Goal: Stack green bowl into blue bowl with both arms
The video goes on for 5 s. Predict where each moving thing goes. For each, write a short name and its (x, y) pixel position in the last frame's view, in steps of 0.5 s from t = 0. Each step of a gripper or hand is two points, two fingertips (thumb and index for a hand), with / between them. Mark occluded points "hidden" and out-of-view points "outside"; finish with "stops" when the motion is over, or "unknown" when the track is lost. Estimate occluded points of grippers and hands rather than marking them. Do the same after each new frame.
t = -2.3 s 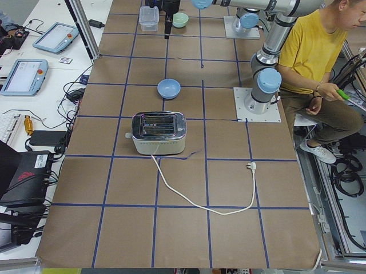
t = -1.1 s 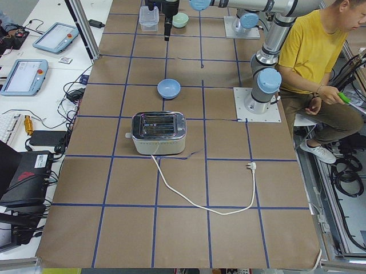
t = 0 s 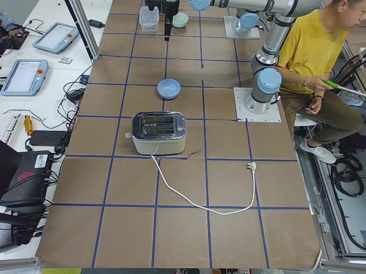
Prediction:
blue bowl: (169, 89) (169, 89) (169, 89) (169, 89) (169, 89) (169, 81) (167, 70) (165, 59) (164, 52) stops
left gripper: (166, 41)/(167, 38) (167, 47)/(167, 43) (168, 67)/(168, 64) (169, 91)/(169, 87) (172, 99)/(171, 95) (171, 92)/(171, 90) (168, 80)/(168, 78) (164, 67)/(164, 66) (162, 60)/(162, 58) (162, 61)/(162, 58) (164, 56)/(164, 53)
right gripper: outside outside outside outside outside outside outside outside (182, 12)/(181, 9) (178, 23)/(177, 20) (178, 23)/(177, 20)
hand on the right: (329, 81)/(332, 88) (322, 81)/(325, 87) (340, 76)/(342, 82) (363, 71)/(363, 77) outside outside outside outside outside outside outside

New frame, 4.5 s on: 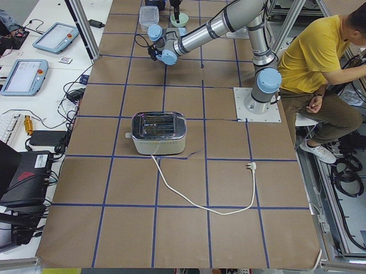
green bowl: (179, 20) (179, 19) (179, 18) (179, 17) (175, 22) (171, 28) (169, 36) (166, 44) (164, 51) stops
left gripper: (162, 61)/(162, 58) (164, 56)/(164, 53) (166, 51)/(167, 48) (168, 46)/(169, 43) (170, 45)/(170, 42) (171, 44)/(171, 41) (169, 44)/(169, 41) (167, 44)/(167, 41) stops
right gripper: (178, 23)/(177, 20) (178, 23)/(177, 20) (178, 22)/(177, 20) (178, 22)/(177, 19) (171, 27)/(171, 25) (164, 33)/(165, 31) (160, 39)/(162, 37) (157, 45)/(159, 43) (154, 50)/(157, 49) outside outside
hand on the left: (309, 106)/(307, 111) (309, 107)/(308, 111) (310, 108)/(309, 112) (310, 109)/(310, 112) (315, 106)/(317, 109) (320, 104)/(325, 105) (325, 104)/(331, 105) (329, 105)/(336, 105) (332, 106)/(340, 104) stops
hand on the right: outside outside outside (303, 77)/(304, 85) (320, 57)/(323, 62) (339, 35)/(345, 36) (347, 30)/(352, 31) (353, 25)/(358, 27) (359, 21)/(364, 24) (361, 23)/(365, 25) (363, 25)/(365, 27)

